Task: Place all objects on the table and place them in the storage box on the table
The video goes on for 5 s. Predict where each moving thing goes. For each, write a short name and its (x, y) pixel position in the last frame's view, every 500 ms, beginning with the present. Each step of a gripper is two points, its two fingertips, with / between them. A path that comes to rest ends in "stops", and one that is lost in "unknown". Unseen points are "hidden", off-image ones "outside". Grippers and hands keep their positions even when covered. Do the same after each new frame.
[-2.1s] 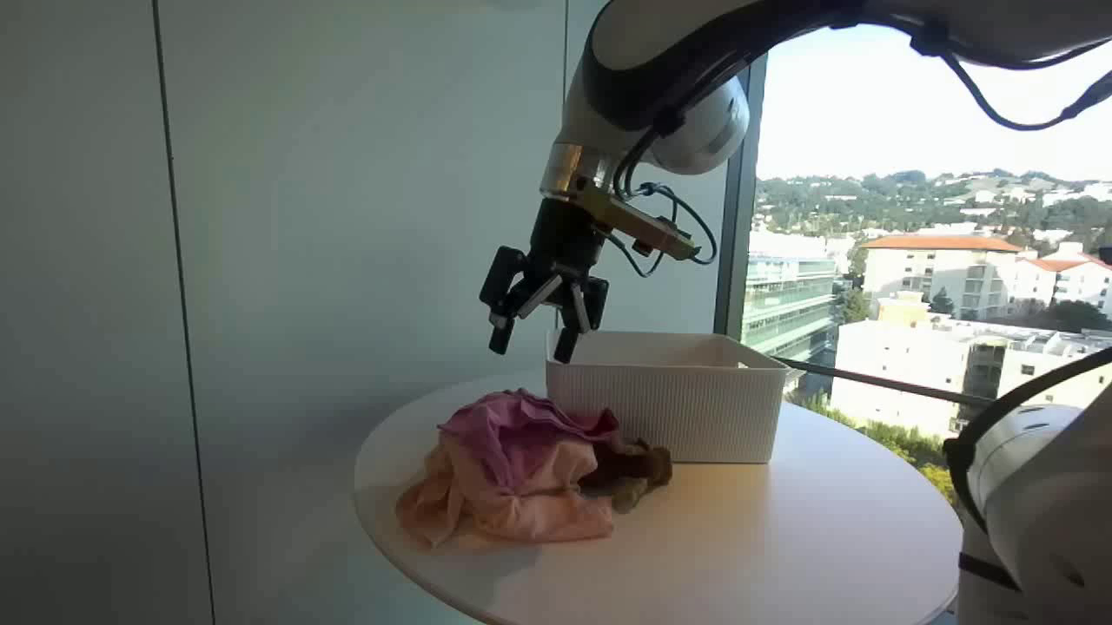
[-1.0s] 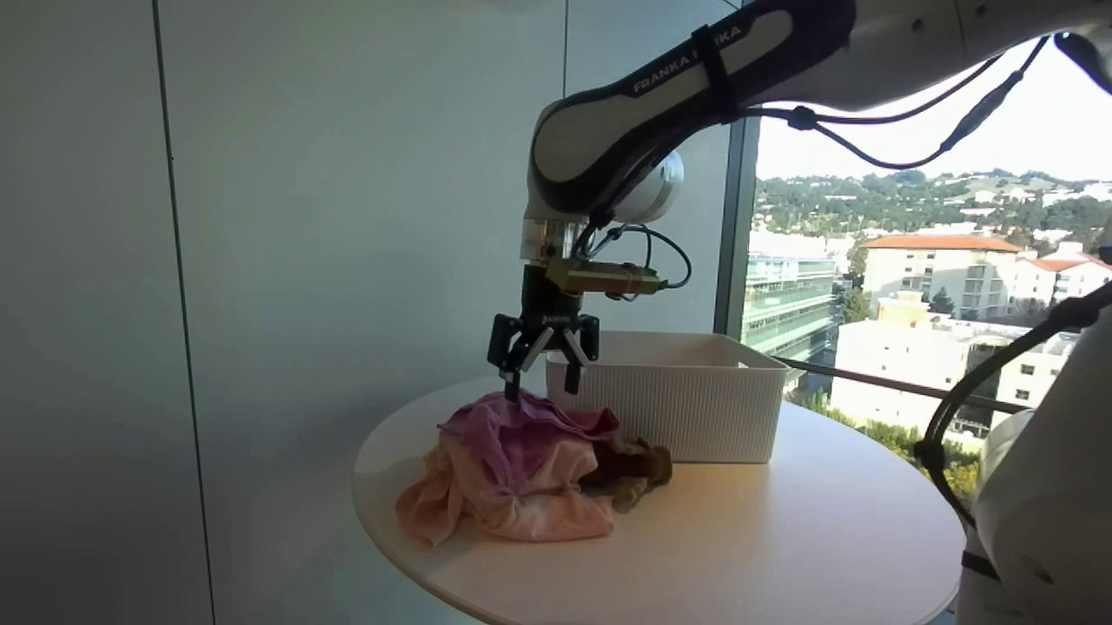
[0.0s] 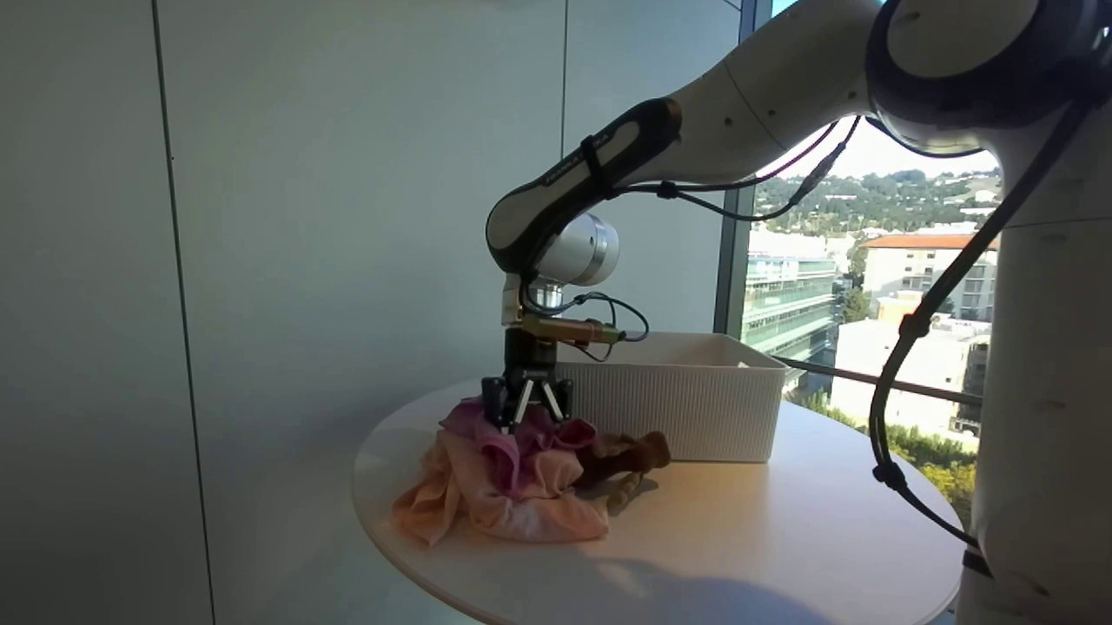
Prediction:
purple cloth: (514, 439) (506, 429) (490, 352) (567, 318) (645, 284) hidden hidden hidden hidden hidden hidden
peach cloth: (497, 493) (490, 492) (492, 446) (564, 399) (636, 353) hidden hidden hidden hidden hidden hidden
gripper: (546, 450)/(510, 454) (524, 449)/(513, 450) (513, 362)/(503, 362) (581, 267)/(571, 268) (668, 258)/(659, 260) (647, 324)/(638, 326) (603, 341)/(569, 342) (545, 290)/(490, 283) (522, 369)/(468, 366) (515, 430)/(466, 433) (523, 452)/(481, 459)

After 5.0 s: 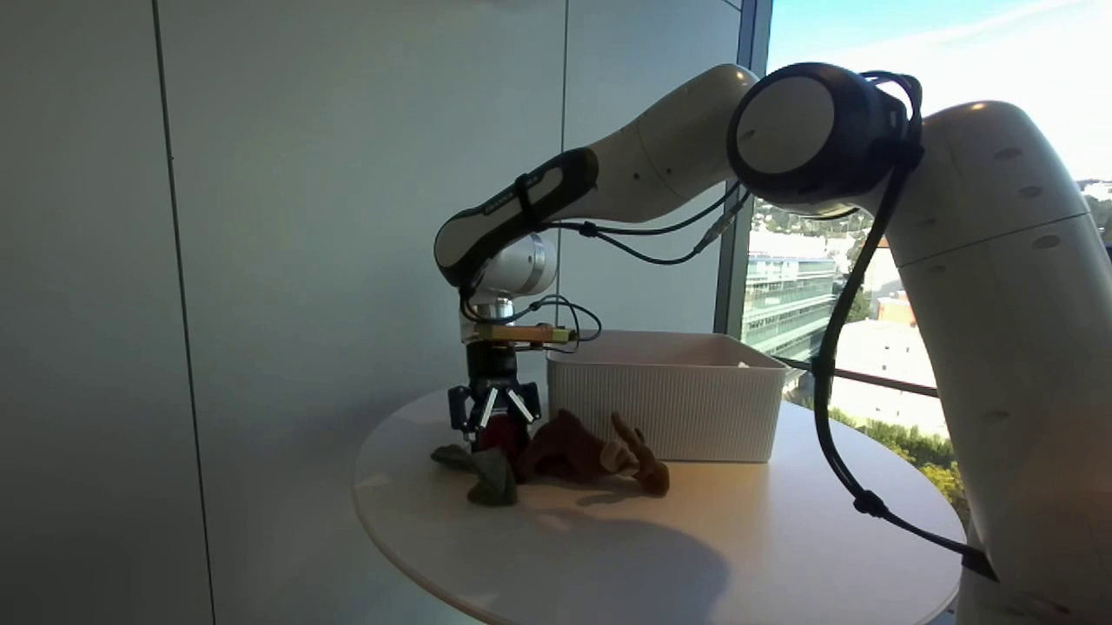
red plush radish with green leaves: (486, 460) (485, 459) (484, 450) (509, 425) (551, 392) (588, 363) (596, 354) stops
gripper: (523, 452)/(481, 459) (507, 448)/(493, 450) (501, 441)/(498, 442) (510, 361)/(507, 362) (564, 288)/(561, 288) (603, 367)/(593, 368) (603, 369)/(562, 371) (593, 299)/(536, 302) (562, 359)/(501, 356) (579, 437)/(517, 441) (607, 441)/(548, 457)

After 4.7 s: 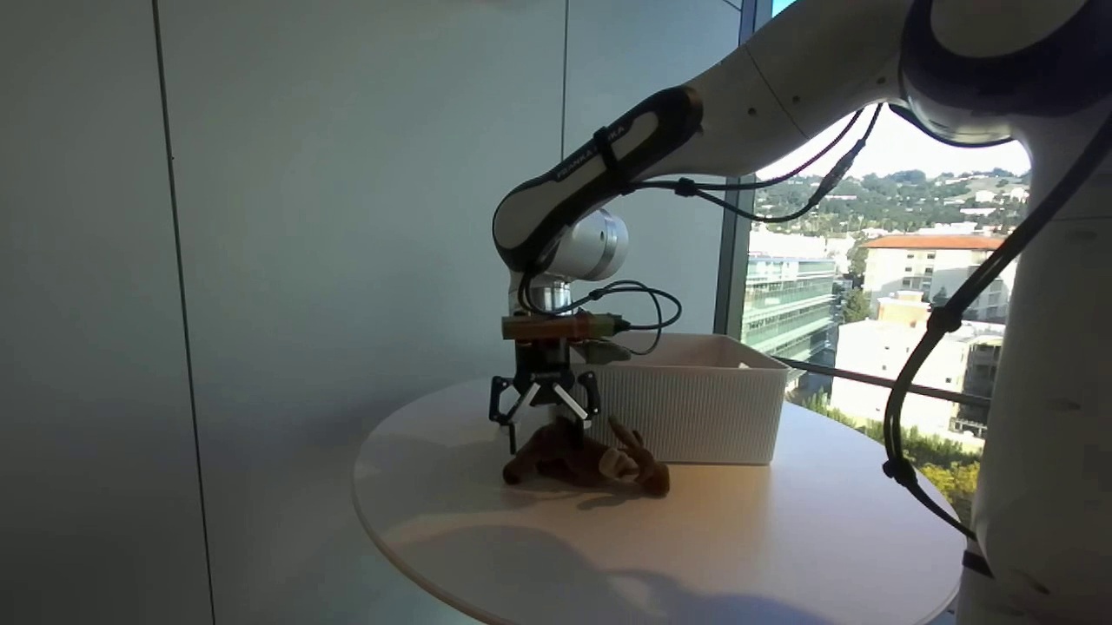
red plush radish with green leaves: (598, 354) (607, 354) (614, 353) (620, 352) (620, 352) (617, 351) (617, 351) (617, 351) (616, 352) (614, 353) (605, 354)
brown plush animal: (586, 458) (589, 455) (596, 453) (601, 450) (599, 444) (592, 441) (589, 441) (592, 441) (568, 437) (543, 433) (536, 449)
gripper: (579, 447)/(517, 453) (613, 439)/(562, 457) (600, 443)/(581, 451) (649, 437)/(611, 463) (625, 438)/(600, 454) (595, 439)/(593, 440) (601, 432)/(578, 444) (630, 389)/(590, 424) (583, 406)/(536, 428) (543, 409)/(506, 413) (510, 432)/(500, 431)

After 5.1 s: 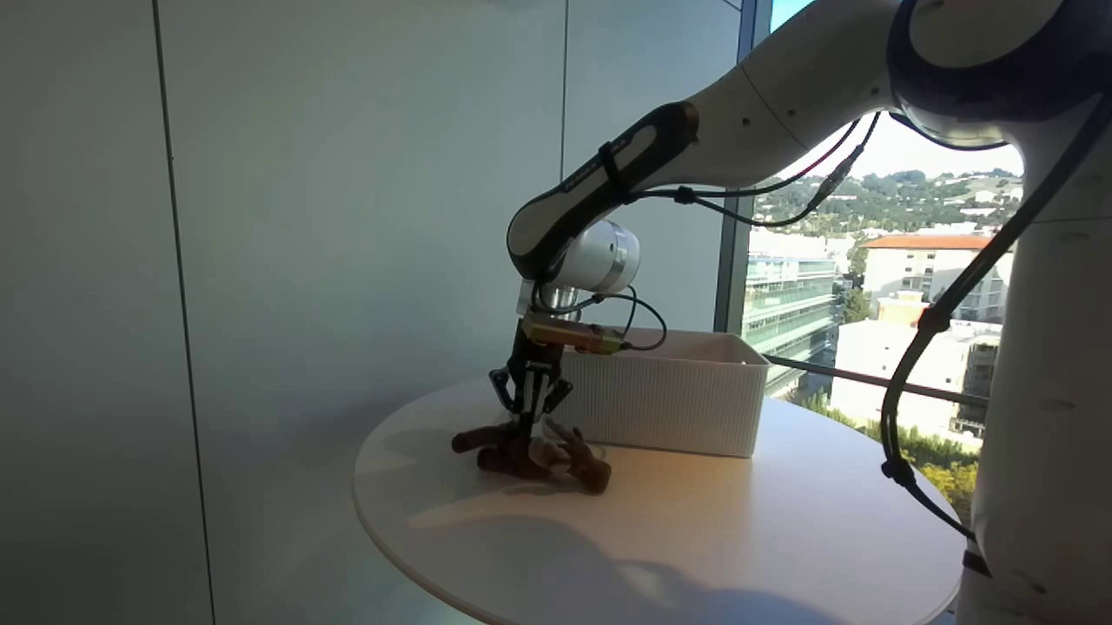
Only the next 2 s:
brown plush animal: (533, 453) (567, 425) (607, 333) (661, 277) (678, 292)
gripper: (525, 438)/(519, 438) (559, 409)/(553, 410) (588, 297)/(583, 298) (667, 242)/(662, 244) (664, 270)/(660, 272)

